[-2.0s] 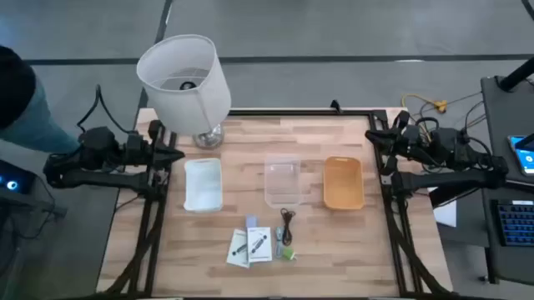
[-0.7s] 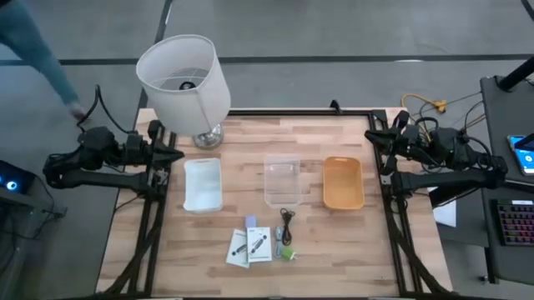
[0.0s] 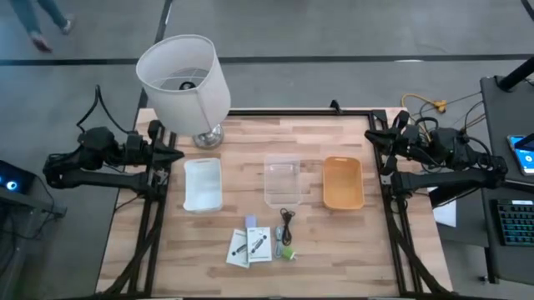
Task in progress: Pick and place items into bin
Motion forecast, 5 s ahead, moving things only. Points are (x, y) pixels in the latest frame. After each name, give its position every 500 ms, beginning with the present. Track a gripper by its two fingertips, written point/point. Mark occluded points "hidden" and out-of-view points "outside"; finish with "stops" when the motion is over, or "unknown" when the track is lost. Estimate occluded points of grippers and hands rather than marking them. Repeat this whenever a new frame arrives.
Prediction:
robot's left gripper: (195, 157)/(195, 157) (195, 157)/(195, 157) (189, 146)/(189, 146) (172, 131)/(172, 131) (185, 134)/(185, 134) (207, 141)/(207, 145) (218, 176)/(218, 179) (217, 189)/(216, 193) (228, 201)/(227, 204) (240, 212)/(240, 215) (252, 212)/(252, 215)
robot's right gripper: (362, 133)/(362, 133) (363, 130)/(363, 130) (363, 129)/(363, 129) (371, 120)/(371, 120) (350, 126)/(350, 126) (338, 136)/(339, 130) (326, 165)/(332, 157) (317, 190)/(323, 182) (317, 204)/(322, 194) (320, 207)/(324, 196) (314, 204)/(320, 194)

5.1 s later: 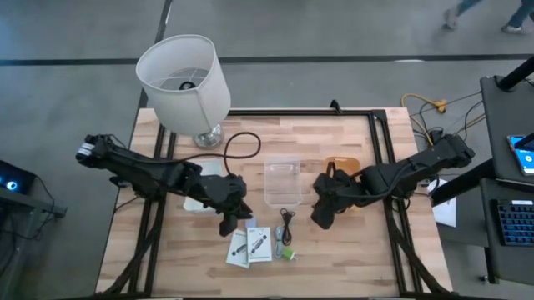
black coiled cable: (287, 227) (287, 227) (287, 227) (287, 227) (287, 227) (287, 226) (288, 226) (278, 221) (254, 208) (246, 198) (244, 199)
robot's left gripper: (252, 212)/(253, 215) (249, 207)/(249, 211) (234, 203)/(234, 206) (221, 198)/(220, 202) (214, 196)/(213, 200) (213, 196)/(212, 199) (213, 196)/(212, 199) (219, 197)/(217, 201) (219, 211)/(217, 215) (227, 209)/(227, 212) (235, 200)/(235, 211)
robot's right gripper: (312, 205)/(317, 196) (297, 218)/(303, 209) (287, 224)/(295, 219) (282, 227)/(292, 224) (282, 226)/(290, 224) (285, 222)/(289, 221) (286, 222)/(286, 221) (274, 221)/(275, 220) (248, 211)/(248, 210) (247, 206)/(247, 205) (246, 207)/(246, 206)

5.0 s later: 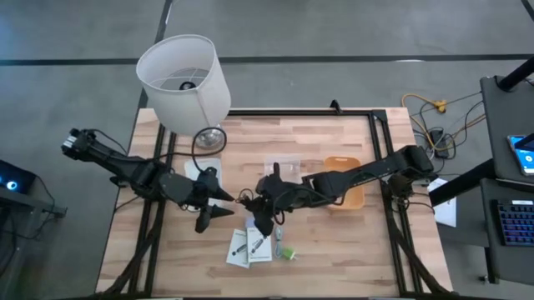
black coiled cable: (244, 199) (249, 190) (249, 192) (248, 193) (245, 193) (235, 191) hidden hidden hidden hidden hidden
robot's left gripper: (235, 200)/(235, 211) (239, 192)/(240, 203) (248, 190)/(249, 201) (249, 189)/(250, 197) (249, 192)/(249, 193) (225, 187)/(225, 188) (204, 185)/(205, 187) (202, 184)/(207, 195) (228, 188)/(227, 200) (235, 202)/(234, 214) (233, 212)/(237, 221)
robot's right gripper: (246, 207)/(246, 206) (250, 198)/(250, 197) (246, 200)/(246, 200) (247, 202)/(247, 201) (251, 204)/(252, 199) (288, 189)/(291, 182) (288, 184)/(292, 178) (288, 194)/(291, 187) (285, 234)/(283, 228) (294, 242)/(294, 237) (309, 230)/(311, 225)

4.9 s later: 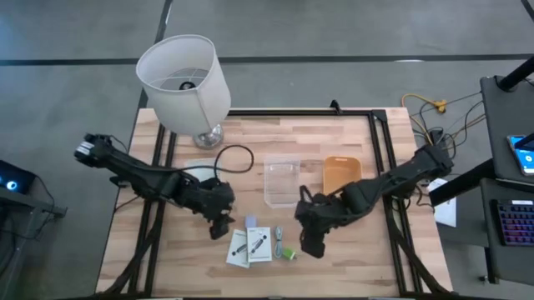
purple charger plug: (251, 221) hidden hidden hidden hidden hidden hidden hidden (282, 179) hidden hidden
robot's left gripper: (232, 210)/(234, 220) (239, 217)/(247, 222) (243, 219)/(252, 221) (244, 217)/(253, 219) (246, 221)/(257, 223) (245, 220)/(255, 222) (249, 219)/(258, 221) (262, 203)/(271, 206) (276, 171)/(285, 176) (274, 173)/(283, 177) (273, 182)/(282, 187)
robot's right gripper: (304, 235)/(305, 230) (329, 210)/(332, 205) (328, 205)/(330, 200) (326, 204)/(328, 199) (326, 203)/(328, 198) (326, 203)/(328, 198) (326, 203)/(328, 198) (326, 202)/(328, 198) (335, 190)/(337, 186) stops

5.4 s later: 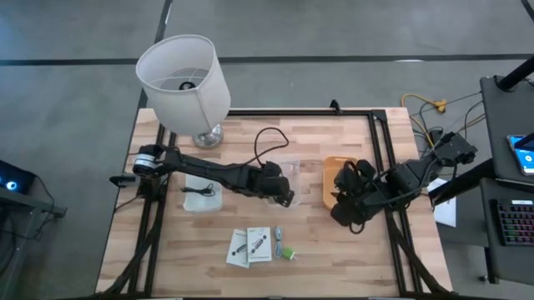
robot's left gripper: (272, 184)/(285, 190) (276, 201)/(287, 213) (265, 225)/(273, 241) (246, 222)/(253, 240) (236, 231)/(241, 251) (232, 224)/(237, 244) (232, 223)/(237, 243) (232, 223)/(237, 243) (232, 221)/(237, 241) (229, 213)/(235, 232) (230, 199)/(239, 216)
robot's right gripper: (332, 194)/(335, 189) (323, 217)/(324, 212) (308, 247)/(309, 241) (289, 264)/(290, 258) (283, 262)/(285, 255) (280, 259)/(283, 248) (280, 257)/(285, 245) (282, 255)/(285, 246) (281, 250)/(284, 243) (281, 195)/(286, 189) (280, 178)/(284, 172)

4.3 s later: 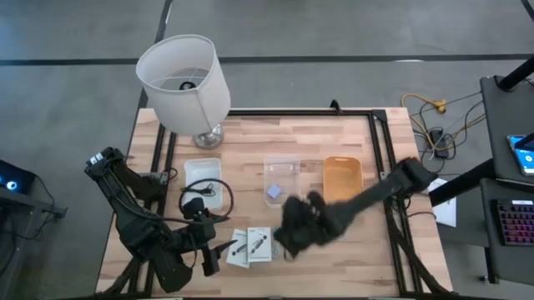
robot's left gripper: (231, 219)/(237, 239) (228, 206)/(235, 225) (232, 189)/(242, 206) (228, 182)/(237, 198) (236, 202)/(243, 220) (237, 215)/(243, 233) stops
robot's right gripper: (283, 214)/(288, 209) (283, 180)/(287, 175) (281, 180)/(286, 171) (281, 197)/(287, 183) (294, 232)/(301, 220) (284, 238)/(294, 230) (274, 243)/(283, 236) (271, 241)/(280, 234) (279, 237)/(287, 230) (277, 238)/(283, 233) (280, 235)/(280, 235)

